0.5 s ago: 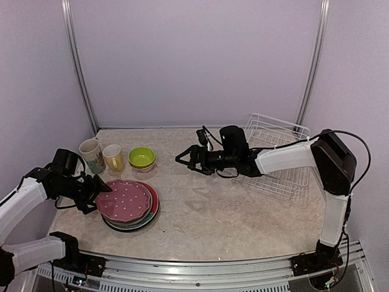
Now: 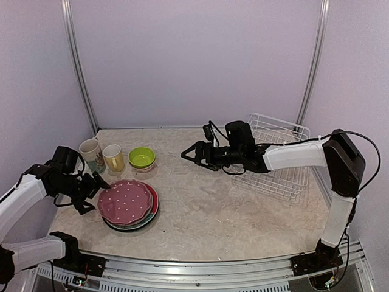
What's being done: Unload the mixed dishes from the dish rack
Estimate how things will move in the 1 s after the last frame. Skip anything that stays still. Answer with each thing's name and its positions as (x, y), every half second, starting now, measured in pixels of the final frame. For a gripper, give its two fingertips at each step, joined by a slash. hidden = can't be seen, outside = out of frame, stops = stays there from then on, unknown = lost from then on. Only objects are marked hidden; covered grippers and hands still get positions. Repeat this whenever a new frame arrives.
robot's left gripper: (94, 206)/(109, 186) (74, 157)/(90, 138) (63, 108)/(79, 92)
robot's right gripper: (183, 155)/(196, 161) (221, 127)/(241, 131) (266, 91)/(289, 92)

